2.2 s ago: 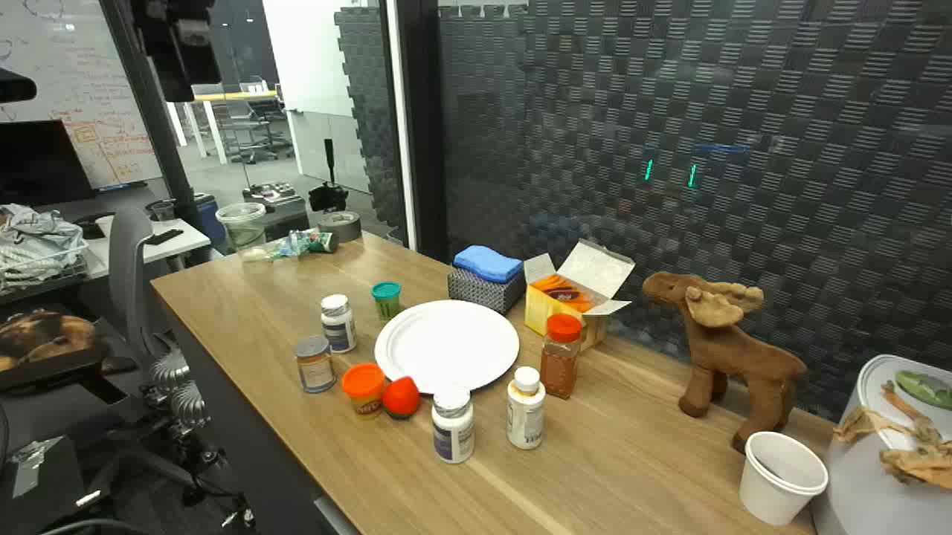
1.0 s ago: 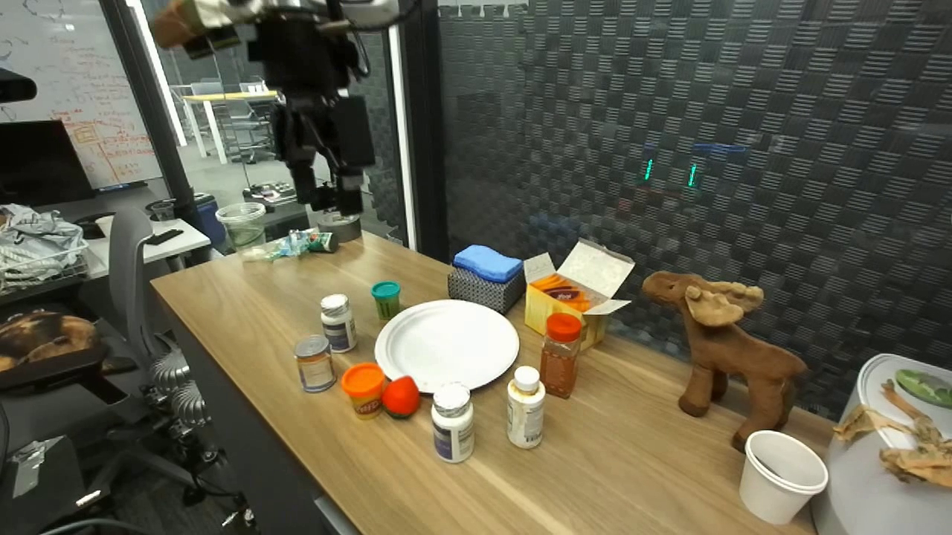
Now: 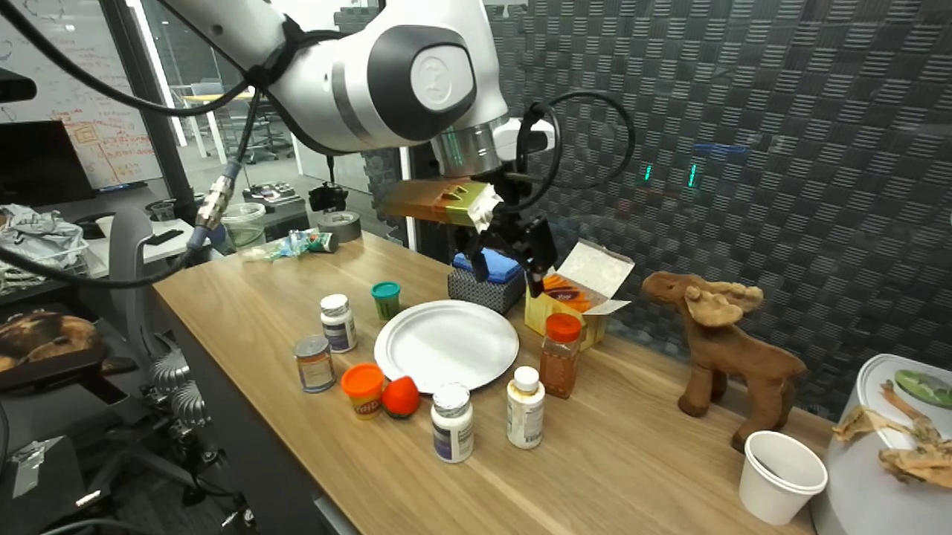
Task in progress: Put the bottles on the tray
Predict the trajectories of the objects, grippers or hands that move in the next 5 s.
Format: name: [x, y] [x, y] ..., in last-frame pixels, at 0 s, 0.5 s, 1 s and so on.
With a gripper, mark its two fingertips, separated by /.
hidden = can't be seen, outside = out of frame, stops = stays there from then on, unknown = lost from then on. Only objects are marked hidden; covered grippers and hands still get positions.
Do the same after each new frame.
red-capped spice bottle: [561, 355] [561, 355] [561, 355] [561, 355] [558, 355] [540, 343] [485, 319] [409, 300] [428, 295] [449, 296] [459, 303]
gripper: [536, 294]/[485, 281] [581, 301]/[526, 292] [588, 334]/[533, 320] [589, 336]/[542, 319] [583, 333]/[556, 323] [579, 331]/[552, 322] [499, 278]/[478, 269] [431, 285]/[414, 274] [439, 279]/[422, 270] [466, 272]/[448, 266] [473, 283]/[454, 278]

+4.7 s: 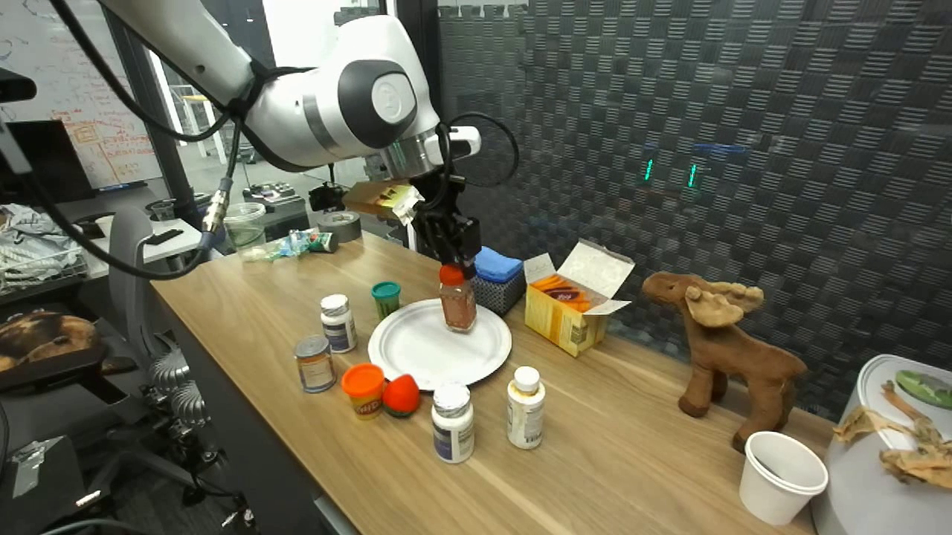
white bottle with yellow neck band: [525, 409] [525, 409] [525, 409] [525, 409] [525, 409] [525, 409] [526, 407] [526, 406] [521, 399] [481, 362] [441, 325]
gripper: [471, 276]/[452, 270] [475, 284]/[453, 278] [496, 253]/[461, 244] [526, 275]/[490, 257] [508, 361]/[479, 322] [496, 392]/[472, 343] [508, 414]/[484, 363] [527, 401]/[505, 360] [532, 393]/[522, 377] [526, 307]/[514, 297] [447, 284]/[437, 276]

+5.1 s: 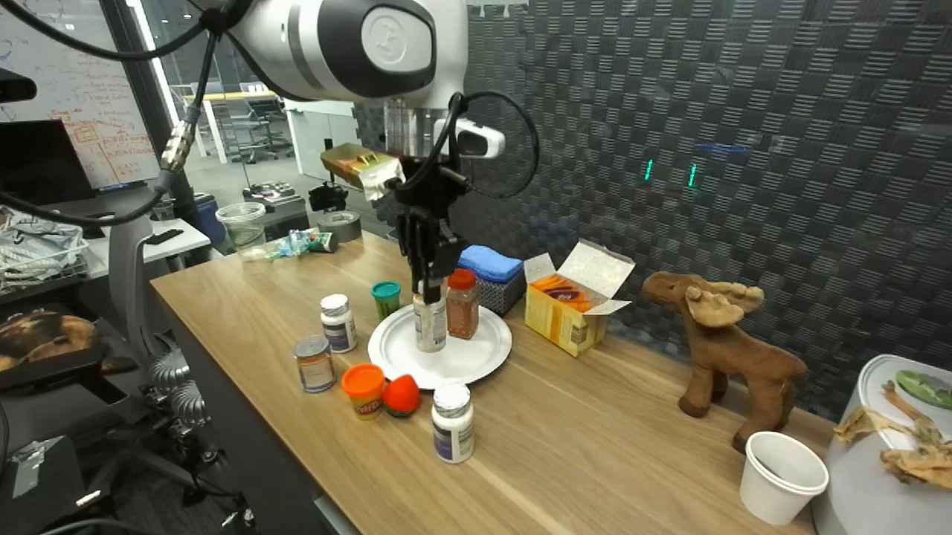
white bottle with yellow neck band: [430, 315] [441, 318] [451, 320] [462, 322] [478, 319] stops
gripper: [433, 301]/[423, 293] [421, 327]/[412, 317] [441, 320]/[431, 310] [462, 314]/[452, 305] [480, 310]/[469, 302] [485, 312]/[460, 295] [491, 275]/[456, 251] [452, 339]/[426, 298] [413, 405]/[398, 351] [436, 428]/[421, 371] [466, 422]/[451, 378]

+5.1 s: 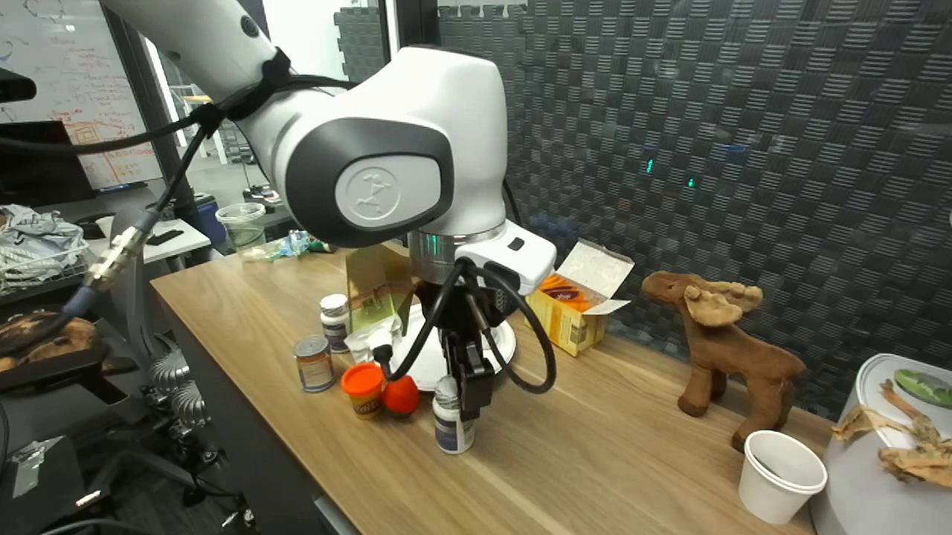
white bottle with purple label: [454, 415] [463, 401] [410, 354] [408, 331] [451, 329] [462, 342] stops
orange Play-Doh tub: [364, 389] [364, 389] [357, 390] [345, 391] stops
red toy strawberry: [400, 395] [400, 395] [392, 393] [379, 389] stops
gripper: [469, 418]/[456, 383] [484, 393]/[472, 371] [425, 343]/[414, 326] [431, 315]/[418, 301] [475, 314]/[460, 302] [481, 330]/[467, 317] [489, 328]/[472, 313] [500, 306]/[467, 278] [442, 272]/[415, 244] [355, 265]/[335, 238] [312, 271]/[289, 246]

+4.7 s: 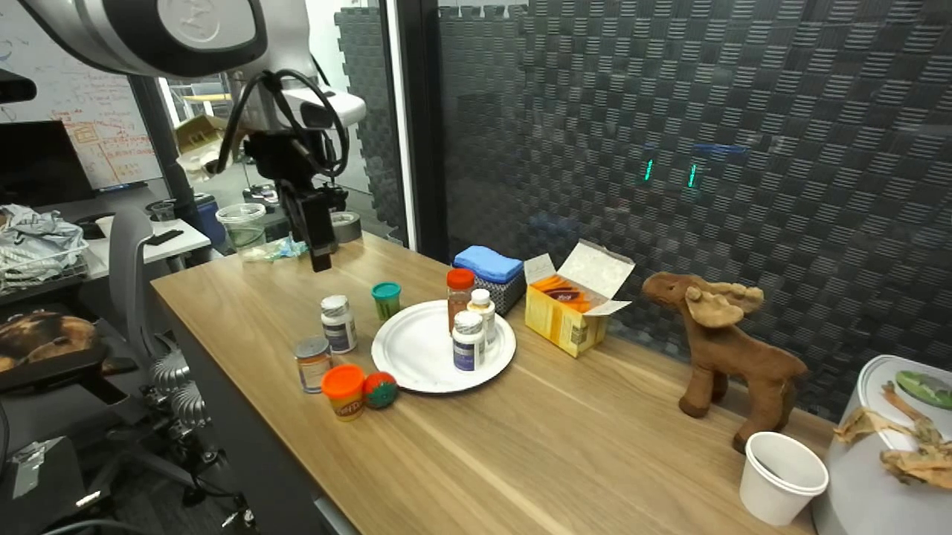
green tub with teal lid: [387, 300] [387, 300] [387, 300] [387, 300] [387, 300] [387, 300] [385, 300] [389, 297] [403, 290] [404, 294] [397, 307]
gripper: [324, 267]/[304, 241] [308, 273]/[283, 251] [329, 276]/[296, 259] [365, 276]/[328, 266] [393, 288]/[356, 278] [393, 293]/[356, 283] [399, 294]/[365, 284] [400, 289]/[380, 283] [420, 279]/[401, 273] [418, 282]/[403, 274] [400, 309]/[390, 298]

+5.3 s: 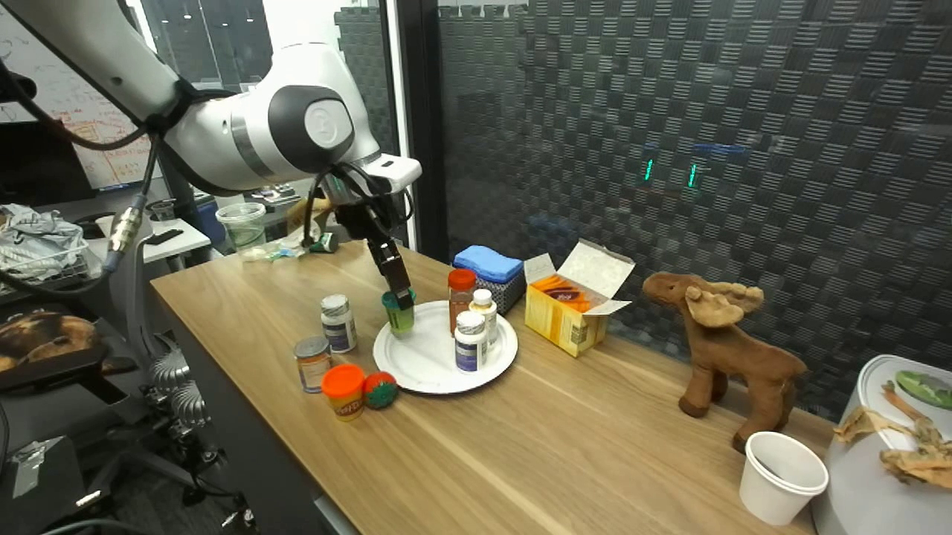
green tub with teal lid: [399, 311] [417, 308] [428, 320] stops
gripper: [408, 306]/[400, 293] [424, 303]/[416, 289] [434, 318]/[427, 303] [433, 311]/[425, 293] [432, 311]/[420, 286] [380, 271]/[370, 253] [330, 260]/[320, 242] [327, 266]/[316, 248] [303, 291]/[292, 270] [316, 318]/[302, 296] [345, 322]/[331, 299]

